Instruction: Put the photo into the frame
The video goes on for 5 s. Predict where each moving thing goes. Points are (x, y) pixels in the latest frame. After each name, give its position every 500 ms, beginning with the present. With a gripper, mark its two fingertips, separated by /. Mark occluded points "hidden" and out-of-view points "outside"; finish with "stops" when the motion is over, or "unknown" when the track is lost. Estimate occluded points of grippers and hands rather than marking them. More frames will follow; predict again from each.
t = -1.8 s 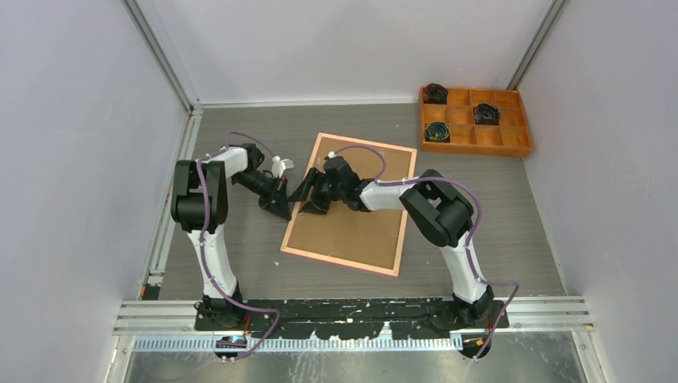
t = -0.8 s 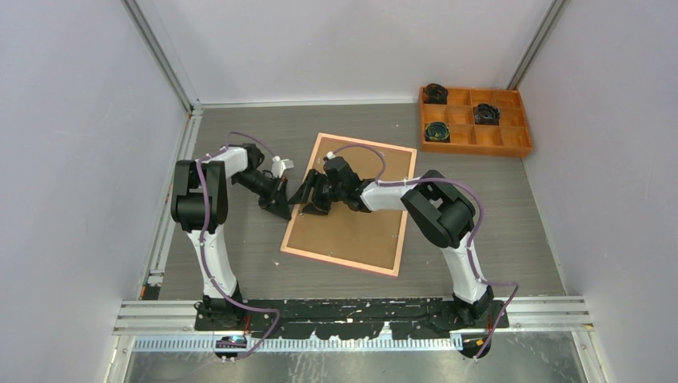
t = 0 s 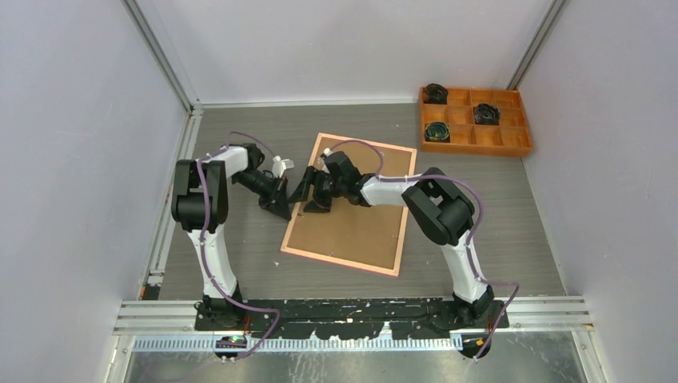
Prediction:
robot's left gripper: (291, 218)/(291, 218) (286, 218)/(286, 218) (293, 181)/(297, 180) (300, 186)/(302, 185) (302, 189)/(303, 189) stops
robot's right gripper: (291, 200)/(305, 208) (343, 155)/(359, 167) (326, 152)/(340, 162) (313, 150)/(325, 159) (308, 153)/(320, 161) (306, 155)/(318, 162) (304, 161)/(315, 167) (301, 178)/(311, 183) (317, 160)/(326, 166) (309, 163)/(317, 167) (305, 165)/(312, 169)

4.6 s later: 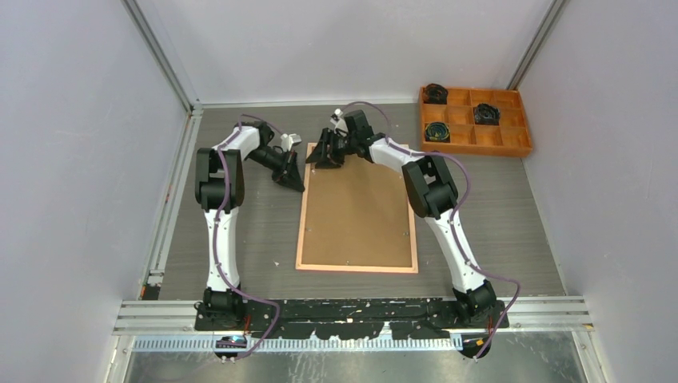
pink picture frame: (357, 206) (357, 206) (357, 206) (357, 206) (357, 206) (357, 206) (348, 203) (326, 220) (324, 221) (324, 221) (335, 224)
robot's left gripper: (304, 190)/(305, 190) (304, 190)/(305, 190) (304, 190)/(305, 190) (304, 190)/(305, 190) (296, 195)/(299, 195) (291, 223)/(295, 224) (297, 241)/(300, 243) (307, 252)/(311, 256) (268, 185)/(273, 188) (242, 191)/(245, 191) (258, 209)/(260, 209)
robot's right gripper: (306, 164)/(314, 168) (305, 165)/(312, 169) (303, 166)/(310, 170) (302, 165)/(310, 170) (323, 145)/(339, 156) (395, 165)/(414, 181) (366, 150)/(386, 164) (315, 153)/(336, 163) (378, 146)/(399, 161) (395, 195)/(416, 213) (389, 215)/(410, 235)

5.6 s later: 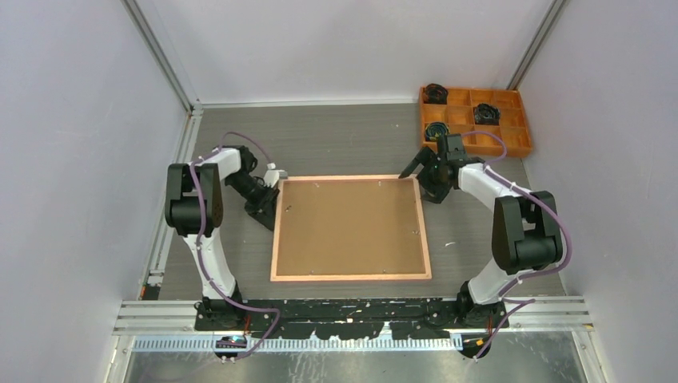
robot's right gripper: (401, 178)/(421, 197) (371, 172)/(393, 187) (305, 190)/(326, 200) (297, 192)/(318, 202) (295, 191)/(318, 200) (299, 175)/(324, 186) (297, 181)/(319, 193) (286, 202)/(304, 209) (280, 203)/(295, 210) (277, 203)/(290, 208) (274, 203)/(286, 208)

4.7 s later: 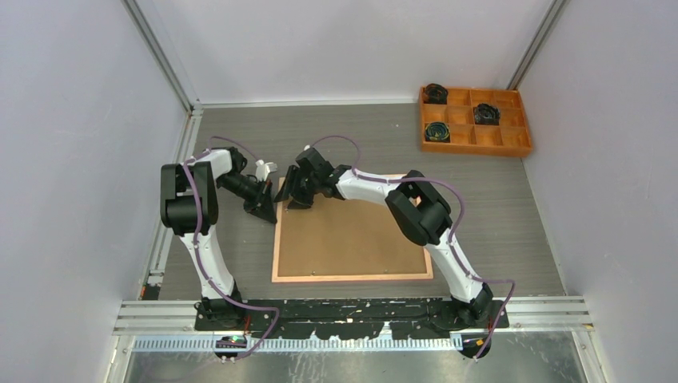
pink picture frame: (351, 227) (351, 227) (351, 227) (351, 227) (351, 227) (349, 225) (349, 221) (347, 218) (346, 216) stops
robot's left gripper: (277, 221)/(277, 221) (277, 221)/(277, 221) (276, 221)/(277, 220) (257, 203)/(270, 206) (250, 218)/(269, 227) (248, 217)/(268, 231) (251, 219)/(267, 244) (250, 219)/(257, 252) (260, 215)/(260, 247) (276, 216)/(273, 227) (273, 211)/(272, 218)
robot's right gripper: (275, 202)/(288, 208) (273, 203)/(284, 208) (286, 206)/(303, 208) (330, 286)/(344, 264) (336, 290)/(345, 268) (334, 279)/(337, 271) (329, 273)/(333, 266) (312, 255)/(315, 249) (309, 251)/(313, 245) (303, 244)/(307, 239) (307, 240)/(323, 220)

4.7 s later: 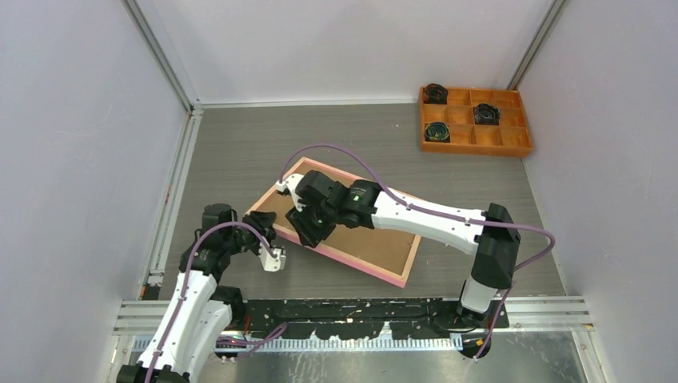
pink picture frame: (344, 216) (342, 211) (339, 207) (336, 205) (336, 205) (336, 206) (330, 201) (319, 191) (318, 178) (336, 164) (330, 177)
robot's left gripper: (275, 215)/(274, 221) (271, 208)/(271, 215) (269, 207)/(268, 214) (268, 206)/(267, 213) (267, 206)/(267, 214) (266, 206)/(266, 213) (257, 183)/(268, 216) (228, 144)/(260, 169) (215, 147)/(250, 165) (234, 169)/(261, 186) (230, 194)/(255, 209)
robot's right gripper: (303, 242)/(312, 232) (311, 246)/(331, 216) (319, 255)/(336, 223) (319, 253)/(334, 219) (332, 247)/(342, 218) (333, 231)/(337, 220) (328, 223)/(332, 213) (304, 192)/(311, 185) (305, 163)/(313, 159) (349, 140)/(356, 141) (361, 167)/(366, 170)

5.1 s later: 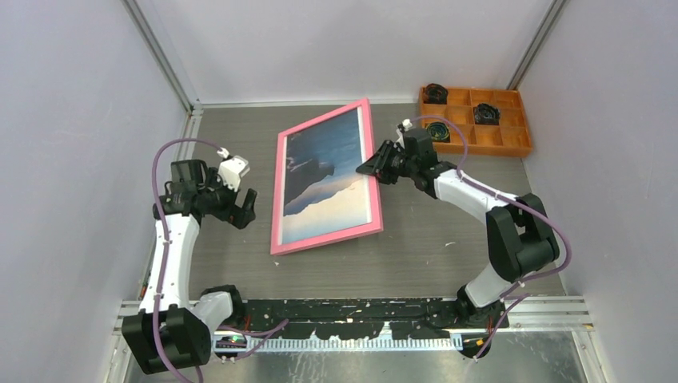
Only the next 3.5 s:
robot's left gripper: (229, 200)/(255, 215) (227, 206)/(253, 220) (227, 205)/(253, 219) (227, 199)/(254, 210) (236, 206)/(263, 207) (236, 189)/(262, 190) (242, 180)/(269, 183) (240, 184)/(267, 186)
robot's right gripper: (358, 171)/(362, 174) (356, 177)/(360, 180) (358, 179)/(372, 191) (384, 173)/(407, 184) (455, 183)/(485, 195) (462, 182)/(490, 196) (456, 179)/(484, 190) (455, 179)/(482, 190)

